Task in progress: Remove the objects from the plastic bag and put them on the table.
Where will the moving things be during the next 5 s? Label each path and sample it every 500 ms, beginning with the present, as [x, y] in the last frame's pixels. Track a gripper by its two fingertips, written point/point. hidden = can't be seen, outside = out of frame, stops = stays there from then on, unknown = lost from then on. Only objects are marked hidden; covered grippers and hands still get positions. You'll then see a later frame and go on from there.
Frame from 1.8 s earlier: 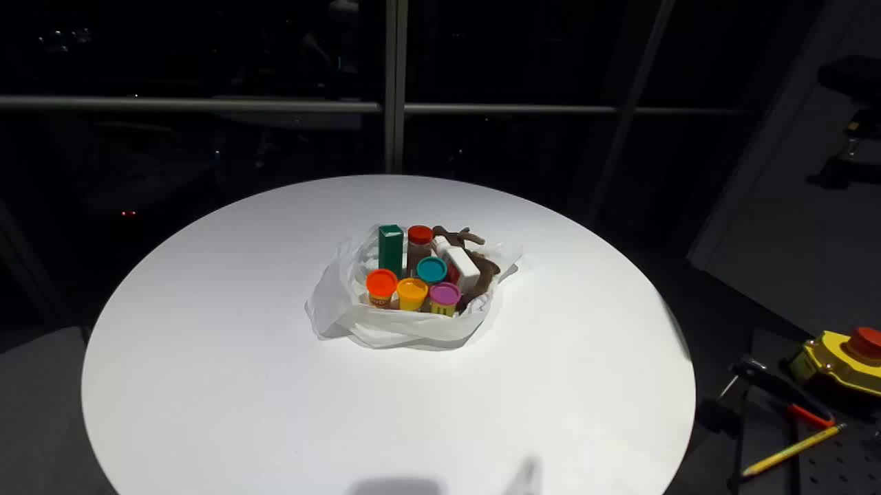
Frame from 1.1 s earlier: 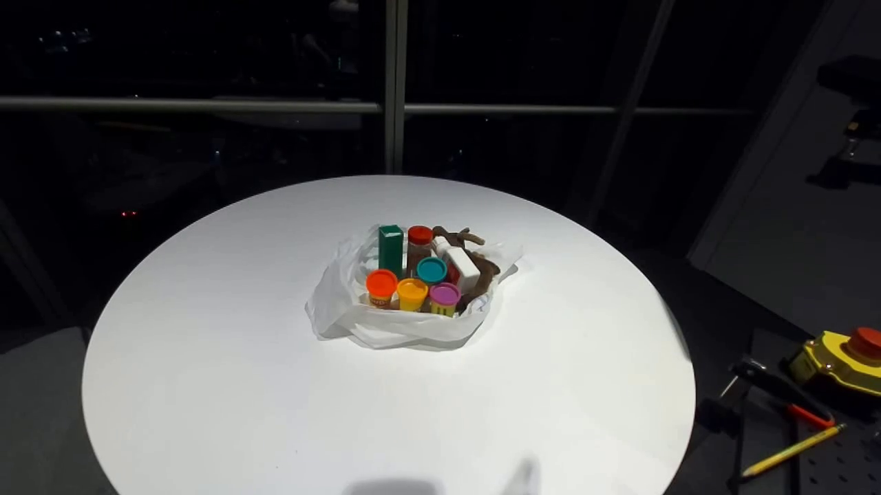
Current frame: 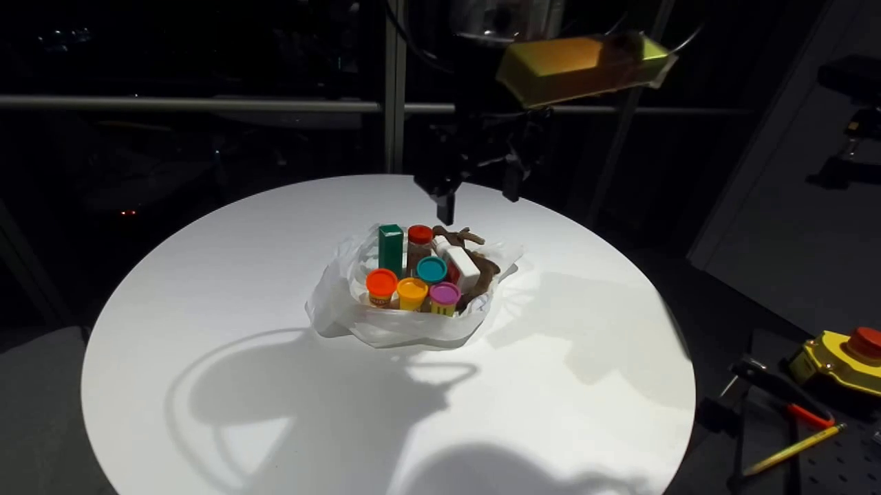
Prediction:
green box: [391, 253] [391, 253] [391, 253] [391, 253] [390, 250] [384, 237] [379, 224] [369, 209] [358, 279] [363, 350] [378, 371]
gripper: [512, 195]/[452, 217] [434, 217]/[378, 237] [416, 219]/[366, 235] [413, 226]/[366, 241] [408, 235]/[375, 246] [397, 233]/[380, 239] [391, 210]/[374, 215] [386, 155]/[364, 159] [363, 243]/[335, 256] [381, 333]/[356, 350] [387, 341]/[363, 355]

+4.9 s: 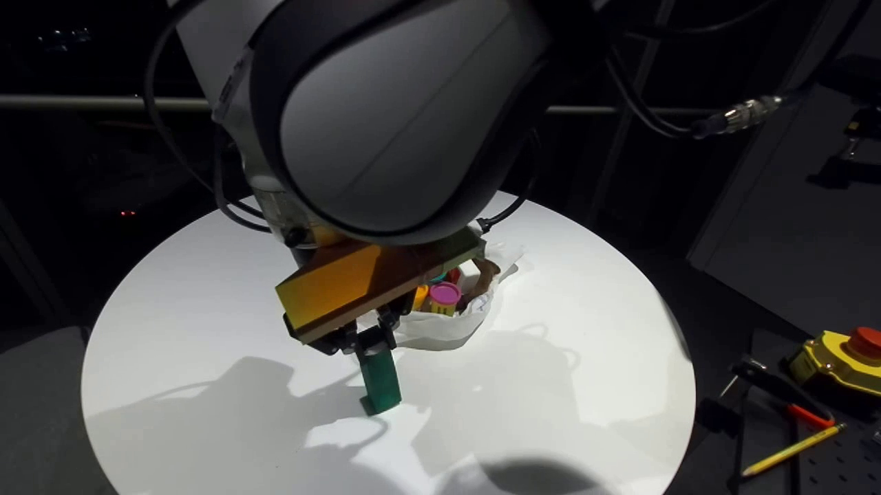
spice jar with red lid: hidden hidden [420, 253] [420, 253] [420, 253] [420, 253] [419, 253] [419, 246] [427, 213] [470, 214] [534, 240]
gripper: [388, 342]/[364, 357] [397, 326]/[354, 345] [408, 272]/[338, 293] [453, 232]/[397, 243] [460, 215]/[408, 219] [450, 237]/[398, 239] [446, 240]/[398, 242] [431, 243]/[406, 243] [432, 212]/[406, 212] [500, 172]/[472, 172] [578, 215]/[550, 213]

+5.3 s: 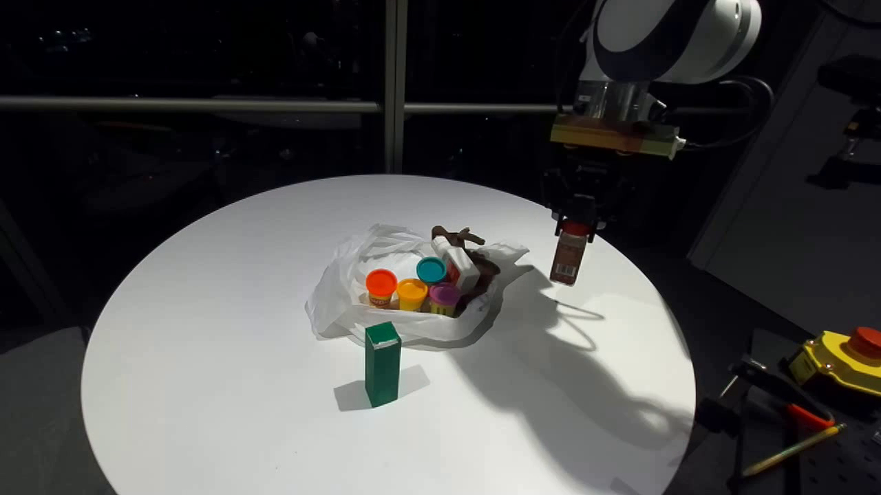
spice jar with red lid: [569, 253] [568, 273] [566, 285] stops
play dough tub with teal lid: [431, 276] [431, 276] [431, 276] [431, 276] [431, 276] [431, 276] [431, 276] [431, 276] [431, 276] [428, 275] [410, 270]
gripper: [590, 241]/[561, 235] [588, 265]/[561, 257] [584, 275]/[557, 267] [594, 267]/[548, 256] [591, 214]/[533, 210] [539, 214]/[479, 223] [496, 219]/[444, 233] [471, 227]/[423, 240] [468, 243]/[425, 257] [467, 242]/[425, 255] [454, 248]/[428, 256]

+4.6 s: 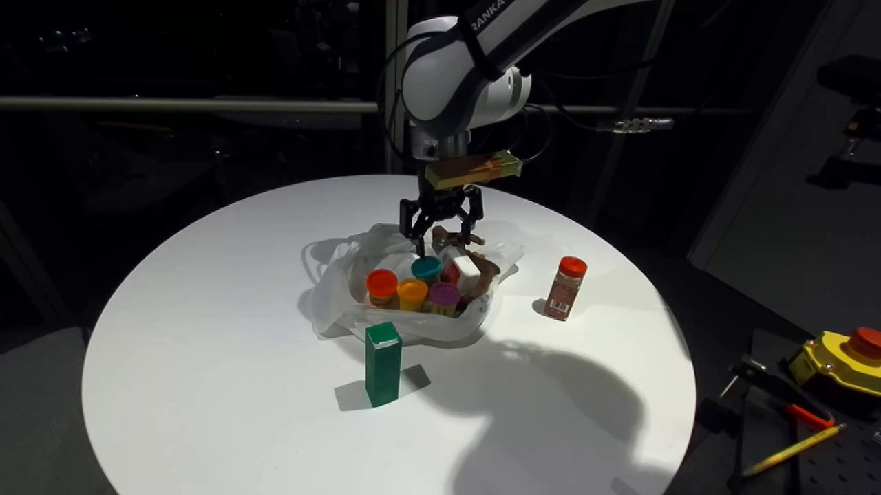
small white bottle: [457, 267] [454, 269] [446, 269] [428, 264] [410, 260] stops
play dough tub with teal lid: [427, 275] [406, 269] [391, 266] [385, 267] stops
gripper: [466, 243]/[425, 256] [451, 249]/[430, 255] [452, 252]/[437, 257] [459, 220]/[443, 223] [478, 182]/[460, 183] [520, 191]/[500, 193] [542, 201]/[494, 209] [543, 201]/[487, 207] [474, 227]/[419, 221] [434, 257]/[388, 247] [427, 254]/[385, 244]

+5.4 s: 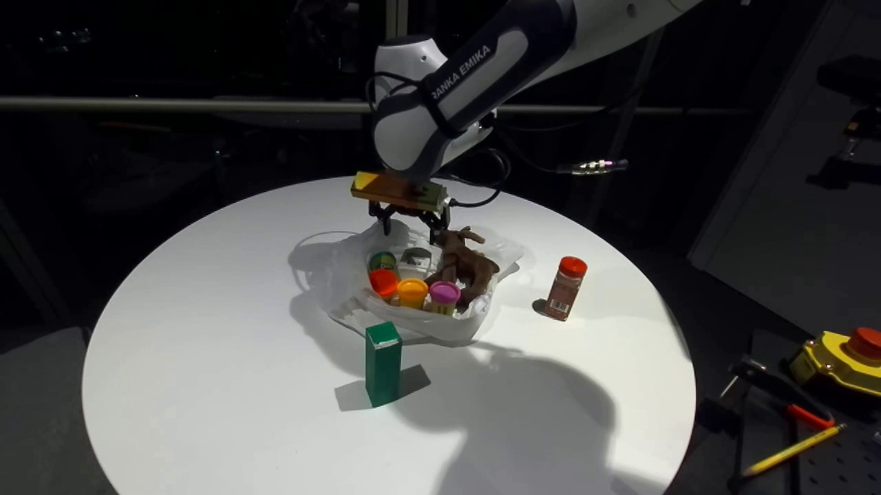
small white bottle: [414, 263] [412, 266] [414, 265] [412, 263] [409, 258] [418, 234] [456, 224] [496, 218] [502, 250] [509, 262] [531, 267]
gripper: [432, 241]/[391, 233] [434, 246]/[391, 242] [440, 253]/[398, 253] [431, 251]/[406, 251] [422, 245]/[406, 245] [427, 219]/[411, 219] [470, 200]/[453, 199] [515, 182]/[497, 181] [538, 200]/[521, 199] [535, 216]/[519, 216] [533, 226]/[495, 225]

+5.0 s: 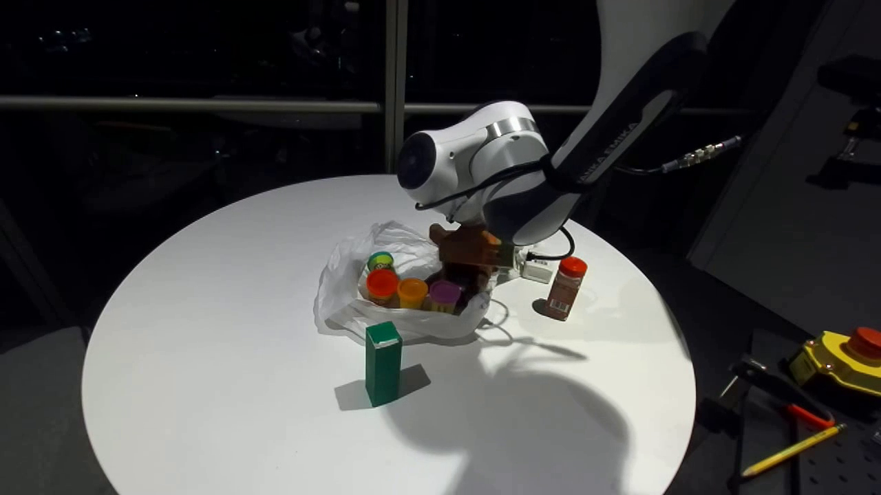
play dough tub with teal lid: [381, 267] [381, 267] [381, 267] [381, 267] [381, 267] [381, 267] [381, 267] [381, 267] [382, 266] [389, 259] [396, 247]
gripper: [533, 226]/[495, 225] [493, 196]/[449, 190] [450, 210]/[401, 204] [422, 253]/[370, 252] [414, 258]/[364, 261] [434, 245]/[388, 252] [426, 258]/[381, 267] [416, 258]/[371, 268] [406, 263]/[371, 271] [399, 262]/[376, 266] [415, 239]/[392, 241]

